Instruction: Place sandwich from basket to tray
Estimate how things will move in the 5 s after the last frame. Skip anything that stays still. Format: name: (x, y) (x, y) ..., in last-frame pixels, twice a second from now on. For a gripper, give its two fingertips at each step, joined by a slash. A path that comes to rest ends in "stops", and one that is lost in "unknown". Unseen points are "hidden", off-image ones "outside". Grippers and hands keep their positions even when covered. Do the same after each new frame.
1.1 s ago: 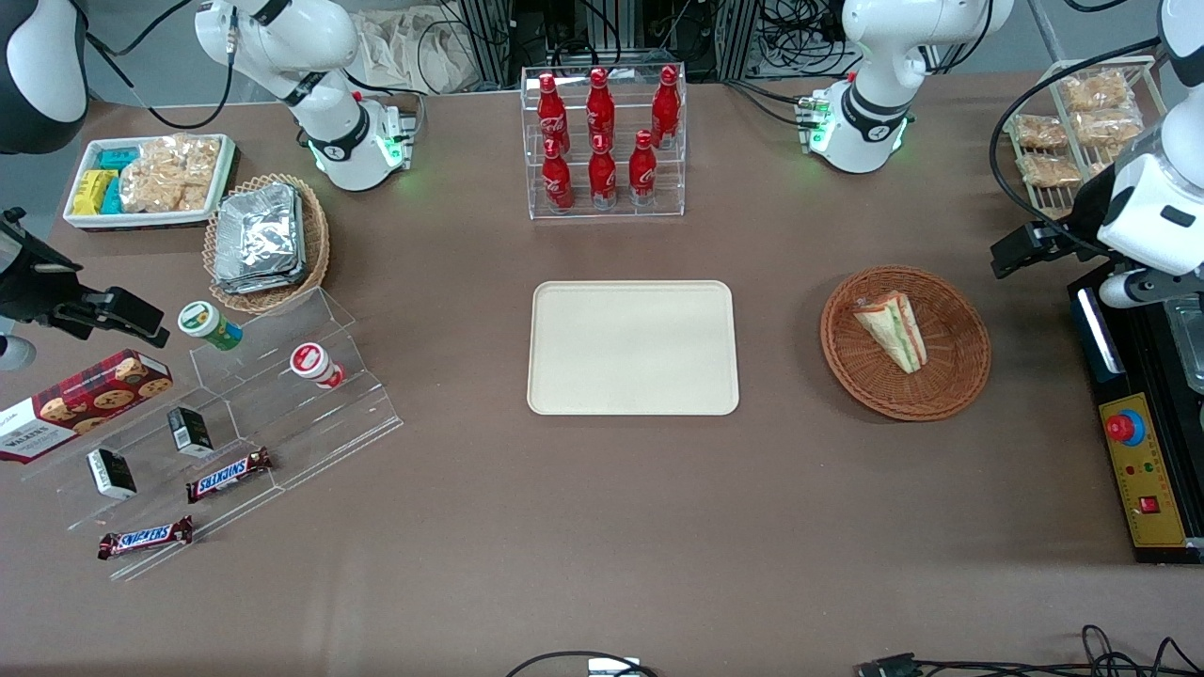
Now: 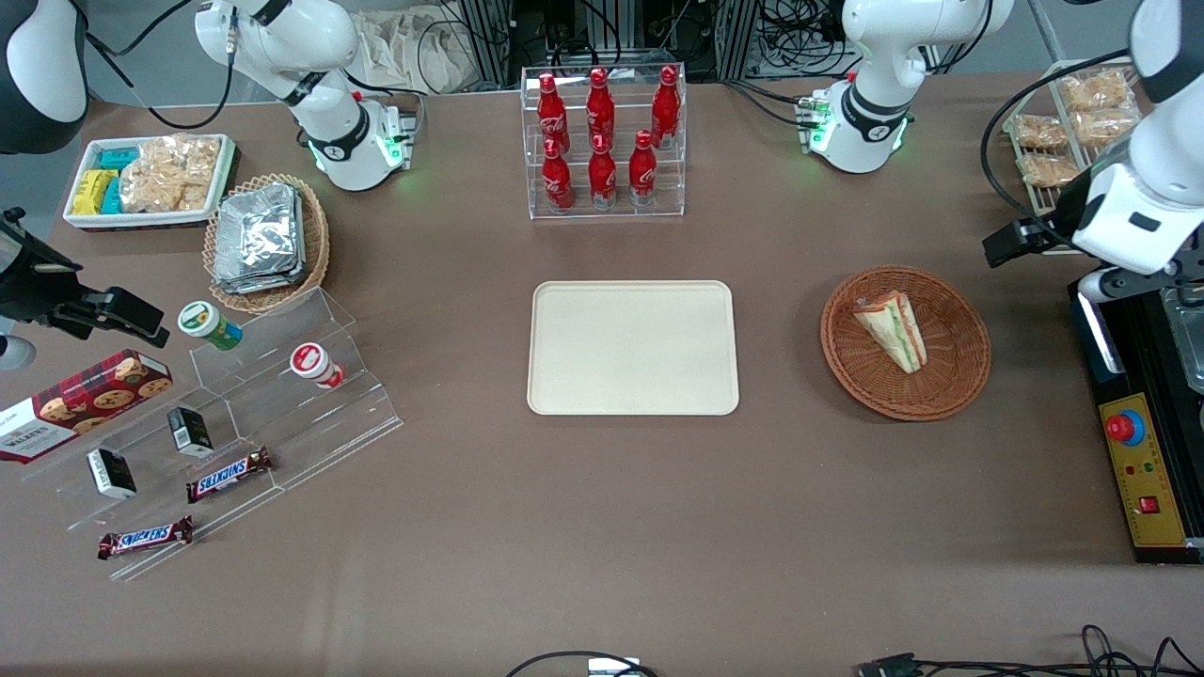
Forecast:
wrapped triangular sandwich: (894, 329) (894, 329) (894, 329) (894, 329) (894, 329) (894, 329) (897, 327) (923, 311) (992, 263) (883, 285) (826, 297)
gripper: (993, 260)/(1067, 240) (955, 250)/(1017, 229) (929, 277)/(985, 258) (890, 327)/(939, 312) (869, 337)/(914, 323) (870, 336)/(907, 324) (883, 332)/(893, 329) (921, 306)/(930, 304) (992, 259)/(1003, 256) (919, 278)/(931, 276) (751, 267)/(763, 268)

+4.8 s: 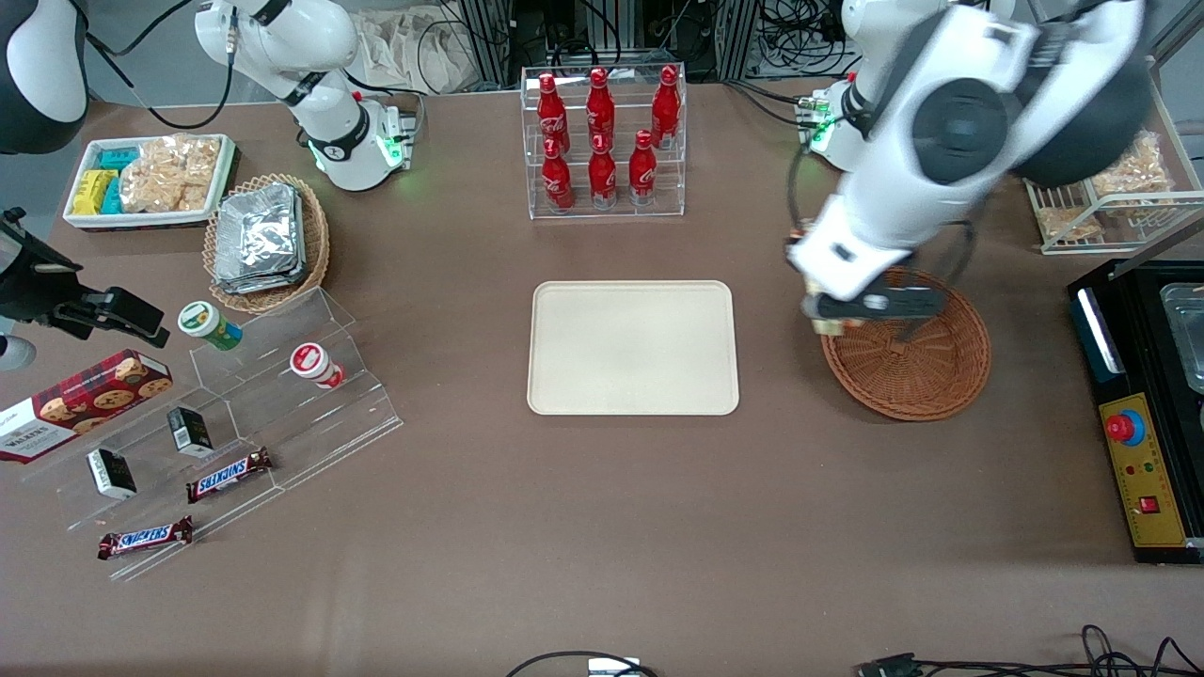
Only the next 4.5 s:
wrapped triangular sandwich: (826, 297) hidden hidden hidden hidden hidden (696, 355) stops
gripper: (820, 271)/(832, 271) (710, 267)/(722, 269) (684, 299)/(696, 301) (693, 339)/(703, 340) (694, 348)/(704, 349) (681, 346)/(714, 349) (686, 336)/(739, 336) (764, 290)/(830, 286) (903, 265)/(975, 250) (982, 249)/(1055, 238)

